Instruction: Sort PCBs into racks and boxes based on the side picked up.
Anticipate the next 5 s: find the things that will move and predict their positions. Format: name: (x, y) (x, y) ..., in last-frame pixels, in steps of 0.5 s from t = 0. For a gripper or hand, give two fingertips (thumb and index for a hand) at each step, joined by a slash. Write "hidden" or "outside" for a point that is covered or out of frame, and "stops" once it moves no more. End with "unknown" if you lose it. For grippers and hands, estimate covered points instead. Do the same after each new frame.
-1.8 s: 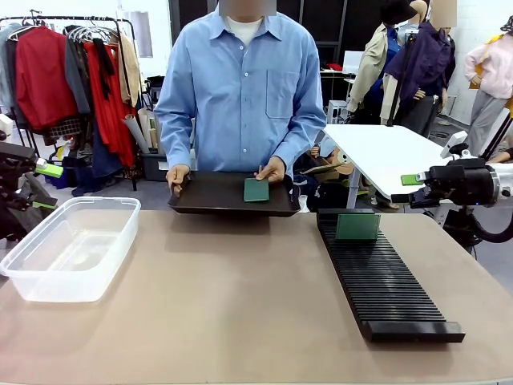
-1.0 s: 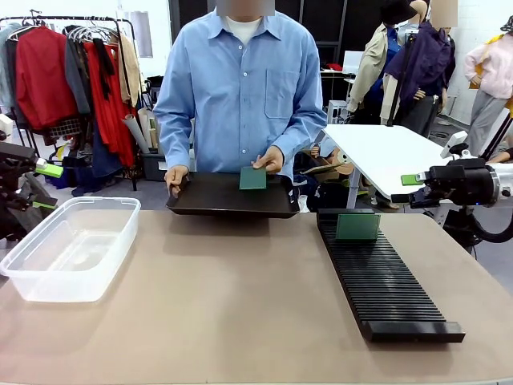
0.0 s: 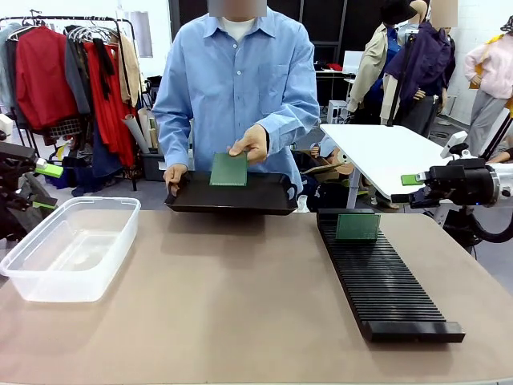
green circuit board: (228, 169) (231, 173) (232, 176) (232, 176) (232, 178) (231, 181) (231, 183) (231, 184) stops
hand on the right: (231, 153)/(239, 159) (232, 157)/(240, 162) (232, 160)/(241, 164) (232, 160)/(241, 164) (232, 162)/(241, 166) (233, 164)/(241, 168) (233, 166)/(242, 169) (233, 167)/(242, 171) stops
robot's left gripper: (60, 174)/(56, 201) (65, 174)/(61, 201) (107, 177)/(104, 202) (143, 171)/(142, 193) (176, 165)/(174, 185) (198, 168)/(195, 187) (217, 172)/(215, 188) (228, 174)/(226, 189) (233, 180)/(232, 191) (235, 184)/(235, 187) (235, 185)/(235, 186)

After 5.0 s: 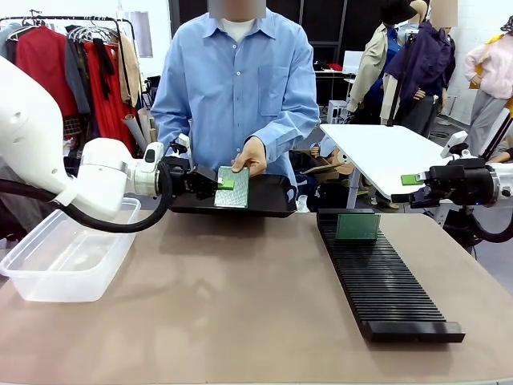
green circuit board: (232, 187) (232, 187) (232, 187) (232, 187) (232, 187) (222, 184) (196, 178) (149, 178) (97, 189) (71, 205) (75, 217)
black tray: (231, 195) (230, 194) (228, 193) (227, 192) (228, 192) (231, 192) (234, 192) (238, 192) (242, 193) stops
hand on the left: (174, 182)/(168, 193) (173, 182)/(167, 193) (171, 181)/(166, 192) (170, 180)/(164, 192) (170, 180)/(165, 192) (173, 180)/(168, 192) (175, 180)/(170, 191) (179, 180)/(173, 190) (182, 181)/(177, 191) (184, 182)/(178, 192) (186, 182)/(180, 193)
hand on the right: (234, 170)/(243, 172) (234, 170)/(243, 172) (248, 166)/(252, 173) (279, 169)/(276, 181) (296, 182)/(289, 192) (298, 182)/(291, 192) (300, 183)/(293, 192) (304, 184)/(298, 193) (308, 186)/(302, 196) (311, 188)/(303, 197) (313, 190)/(305, 198)
robot's left gripper: (235, 185)/(235, 186) (235, 186)/(235, 186) (235, 186)/(235, 186) (235, 186)/(235, 186) (235, 186)/(235, 186) (235, 186)/(235, 186) (211, 176)/(211, 177) (149, 177)/(149, 177) (97, 188)/(96, 189) (72, 204)/(71, 204) (81, 216)/(80, 216)

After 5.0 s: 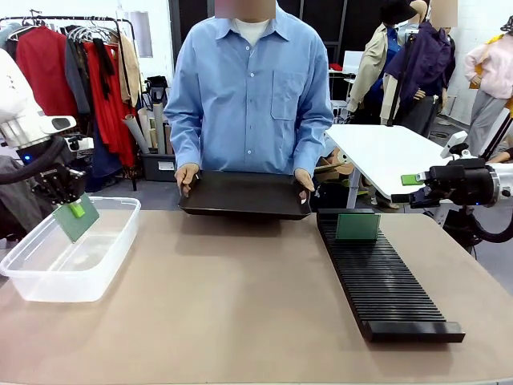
green circuit board: (75, 217) (91, 232) (96, 239) (100, 247) (96, 258) stops
robot's left gripper: (81, 216)/(80, 216) (96, 231)/(95, 231) (103, 242)/(103, 242) (108, 241)/(98, 244) (108, 234)/(85, 241) (99, 225)/(66, 231) (100, 225)/(68, 230) (100, 225)/(68, 231) (103, 221)/(72, 228) (109, 184)/(85, 199) (119, 171)/(106, 190)

